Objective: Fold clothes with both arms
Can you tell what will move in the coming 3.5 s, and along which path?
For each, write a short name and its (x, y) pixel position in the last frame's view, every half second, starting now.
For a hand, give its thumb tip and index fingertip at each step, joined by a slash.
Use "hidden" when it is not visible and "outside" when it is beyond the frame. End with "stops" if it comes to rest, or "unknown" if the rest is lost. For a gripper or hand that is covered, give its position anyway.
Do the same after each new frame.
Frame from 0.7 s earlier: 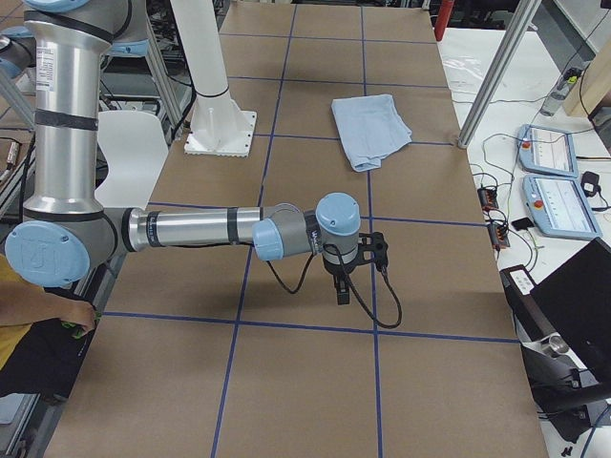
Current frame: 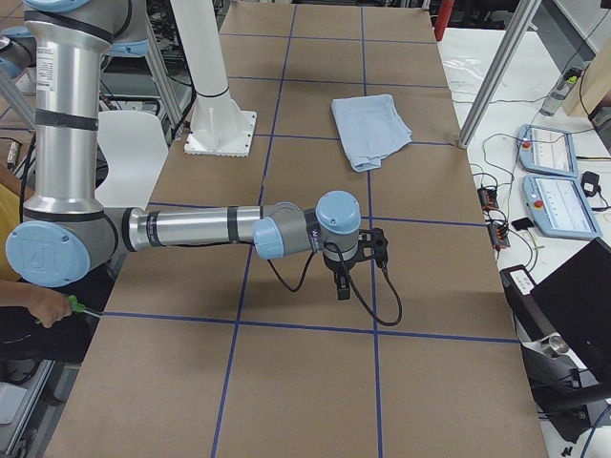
metal reacher with green handle: (95, 314) (67, 326) (38, 338) (39, 339) (40, 339) (51, 334) (66, 328) (81, 321)
human hand: (71, 302)/(59, 322) outside outside outside (98, 168)/(95, 177) outside outside outside

